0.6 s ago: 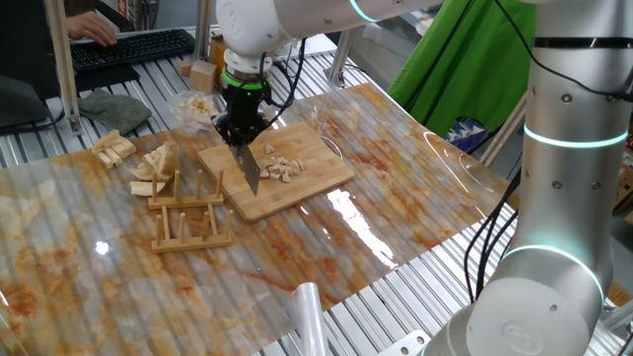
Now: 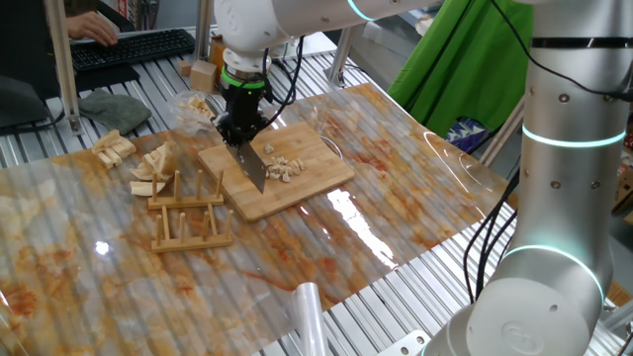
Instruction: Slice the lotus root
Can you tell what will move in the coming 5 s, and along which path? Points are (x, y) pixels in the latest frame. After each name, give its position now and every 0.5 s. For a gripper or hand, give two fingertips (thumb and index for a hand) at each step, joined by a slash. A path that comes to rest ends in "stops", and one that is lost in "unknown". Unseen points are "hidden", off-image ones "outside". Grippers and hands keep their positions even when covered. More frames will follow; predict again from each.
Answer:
steel kitchen knife: (246, 155) (241, 151) (237, 148) (222, 155) (215, 165) (215, 182) (215, 191) (215, 199) stops
gripper: (236, 154)/(236, 154) (236, 154)/(236, 154) (227, 149)/(228, 149) (215, 149)/(216, 149) (214, 163)/(215, 163) (212, 178)/(213, 178) (210, 189)/(210, 189) (209, 197)/(209, 197) (209, 204)/(209, 204) (209, 205)/(209, 205) (203, 205)/(214, 205)

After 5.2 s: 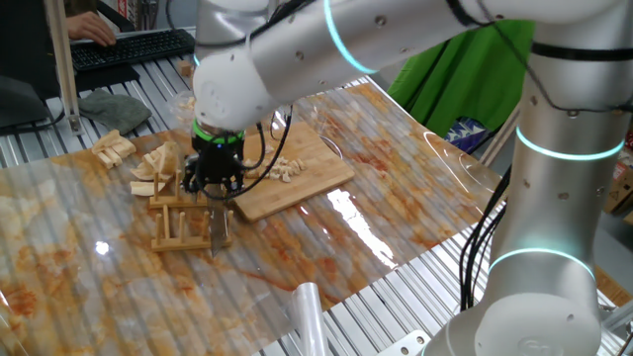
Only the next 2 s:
human hand: (105, 44)/(115, 43) (104, 44)/(115, 43) (104, 44)/(115, 43) (134, 41)/(143, 39) (157, 39)/(165, 37)
gripper: (201, 201)/(221, 201) (206, 190)/(233, 189) (225, 172)/(243, 170) (239, 154)/(240, 154) (242, 149)/(242, 149)

